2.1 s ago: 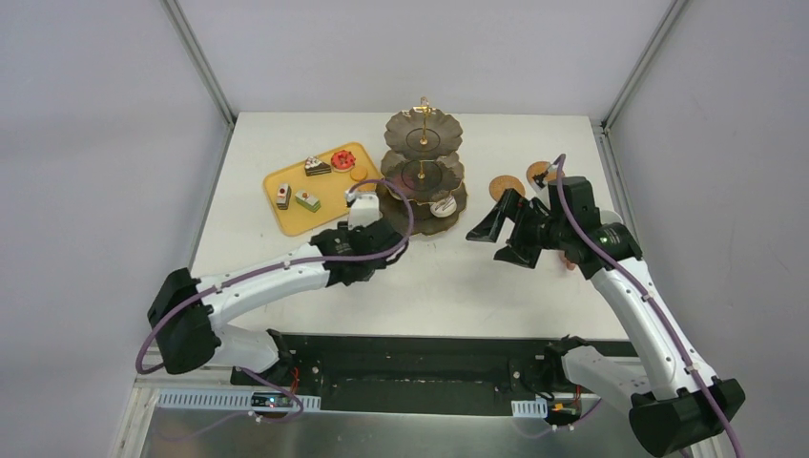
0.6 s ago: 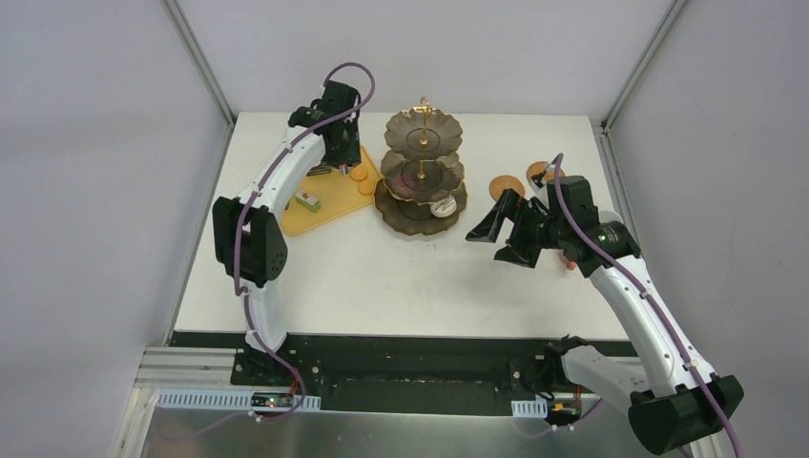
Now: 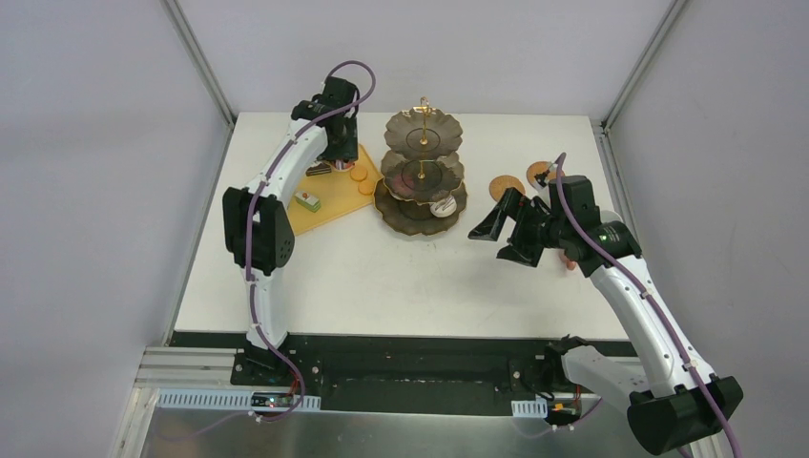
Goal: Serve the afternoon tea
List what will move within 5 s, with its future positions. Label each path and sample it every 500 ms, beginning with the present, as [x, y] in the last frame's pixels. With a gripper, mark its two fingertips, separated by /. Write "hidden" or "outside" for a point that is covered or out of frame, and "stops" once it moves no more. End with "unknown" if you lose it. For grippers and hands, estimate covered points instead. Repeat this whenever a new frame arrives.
pink-tipped tongs: [341, 162] [340, 162] [338, 164] [337, 165] [335, 168] [341, 179] [347, 190] stops
robot's left gripper: [334, 161]/[349, 160] [332, 162]/[348, 161] [334, 164]/[350, 163] [331, 166]/[348, 165] [329, 165]/[346, 164] [330, 166]/[348, 164] [326, 177]/[351, 175] [331, 205]/[358, 202] [337, 200]/[363, 198] [339, 203]/[360, 202] [344, 200]/[357, 199]

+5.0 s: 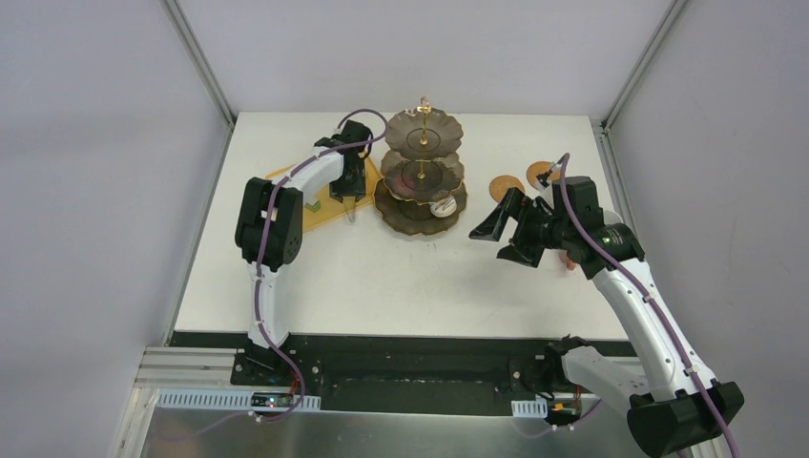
pink-tipped tongs: [350, 192] [348, 187] [344, 181] [332, 190] [344, 225] [376, 247] [389, 244] [402, 242] [403, 236] [403, 231] [401, 225]
red donut: hidden hidden hidden hidden [352, 192] [382, 216] hidden hidden hidden [412, 215] [410, 213]
robot's left gripper: [344, 199]/[356, 199] [345, 190]/[355, 189] [340, 186]/[350, 186] [326, 187]/[337, 188] [332, 251]/[343, 253] [375, 263]/[385, 266] [389, 257]/[399, 260] [389, 255]/[400, 258] [389, 250]/[402, 254] [386, 244]/[400, 248] [387, 237]/[401, 240]

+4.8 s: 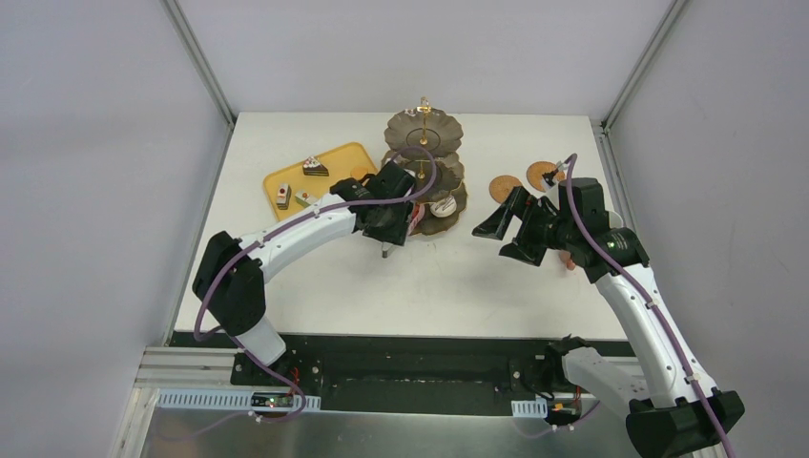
pink-tipped tongs: [402, 228] [400, 221] [399, 218] [382, 233] [381, 233] [375, 236] [374, 247] [370, 264] [361, 282] [356, 279] [343, 255]
robot's left gripper: [387, 238]/[402, 242] [385, 227]/[400, 230] [381, 219]/[395, 222] [374, 208]/[388, 211] [372, 219]/[383, 222] [366, 221]/[376, 224] [369, 224]/[378, 230] [371, 229]/[388, 237] [361, 268]/[379, 260] [352, 278]/[359, 270] [350, 231]/[361, 225]

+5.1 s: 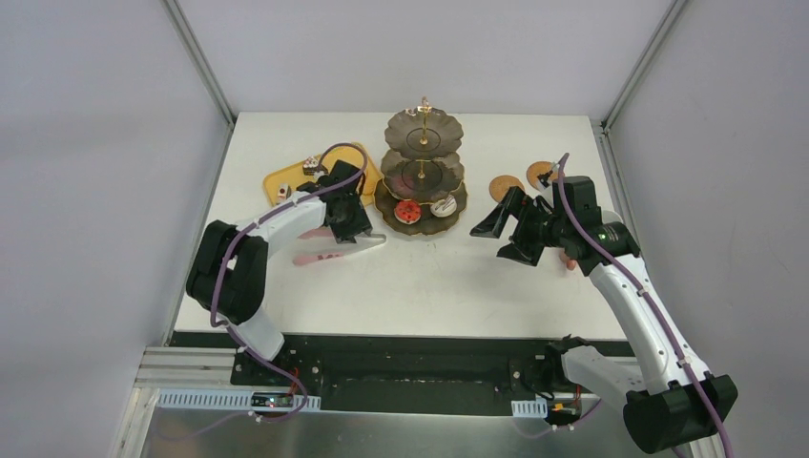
pink-tipped tongs: [339, 247] [339, 245] [338, 243] [335, 239] [337, 240] [356, 258] [361, 262] [362, 261] [359, 258] stops
robot's left gripper: [357, 239]/[368, 234] [374, 251]/[387, 248] [359, 253]/[378, 235] [347, 254]/[349, 235] [346, 250]/[347, 247] [348, 265]/[348, 265] [343, 265]/[366, 262] [339, 271]/[376, 270] [349, 273]/[377, 270] [359, 269]/[377, 266] [359, 267]/[374, 265]
robot's right gripper: [473, 232]/[499, 247] [473, 232]/[498, 247] [473, 232]/[498, 247] [474, 233]/[499, 248] [474, 234]/[500, 249] [475, 234]/[500, 249] [474, 236]/[499, 251] [474, 241]/[499, 256] [474, 253]/[499, 268] stops

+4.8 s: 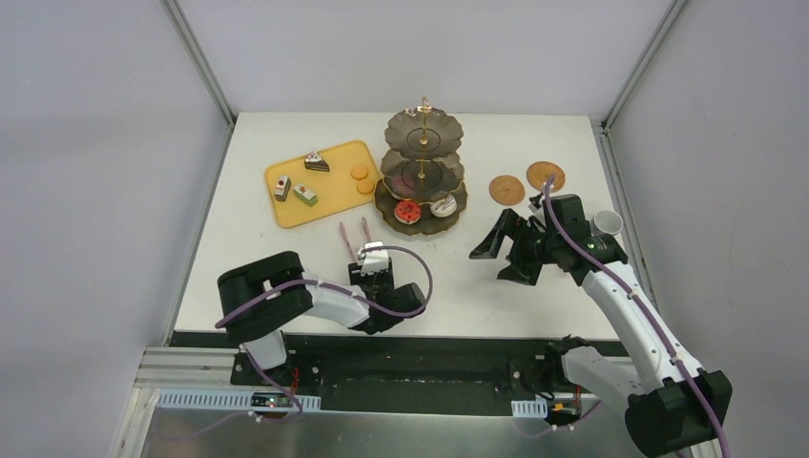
pink-tipped tongs: [360, 258] [361, 251] [338, 225] [311, 199] [305, 191] [308, 191] [310, 192] [328, 186] [349, 178] [359, 178] [376, 175]
green cake slice: [305, 195] [305, 195] hidden [305, 195] [306, 195] [307, 196] [308, 196] hidden hidden [377, 164] [391, 164]
robot's left gripper: [359, 268]/[374, 266] [360, 261]/[376, 259] [327, 234]/[344, 229] [304, 197]/[320, 192] [305, 193]/[320, 188] [305, 195]/[318, 189] [306, 200]/[317, 195] [301, 200]/[311, 196] [336, 183]/[348, 183] [351, 184]/[363, 188] [368, 178]/[378, 183]
robot's right gripper: [472, 256]/[498, 270] [472, 254]/[498, 268] [474, 245]/[500, 259] [474, 242]/[501, 256] stops

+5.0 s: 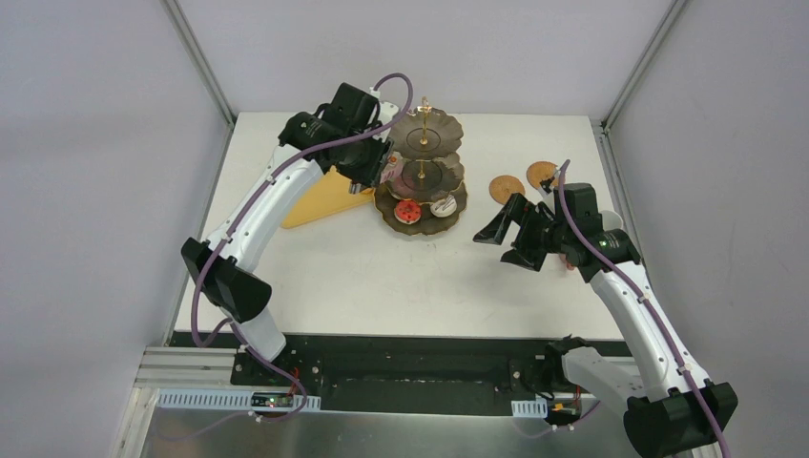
pink-tipped tongs: [377, 175] [385, 172] [387, 171] [385, 171] [383, 171] [376, 172] [336, 178] [296, 185] [279, 187] stops
robot's left gripper: [368, 178]/[378, 183] [377, 171]/[387, 176] [379, 170]/[389, 175] [380, 172]/[390, 177] [378, 169]/[391, 176] [370, 169]/[384, 175] [336, 188]/[353, 194] [271, 187]/[290, 190] [268, 187]/[285, 190] [272, 192]/[286, 195] [274, 188]/[285, 190]
robot's right gripper: [477, 238]/[502, 252] [478, 238]/[504, 252] [478, 238]/[504, 252] [479, 238]/[504, 253] [479, 238]/[505, 253] [479, 238]/[505, 253] [479, 239]/[504, 253] [477, 245]/[503, 259] [470, 254]/[496, 267] stops

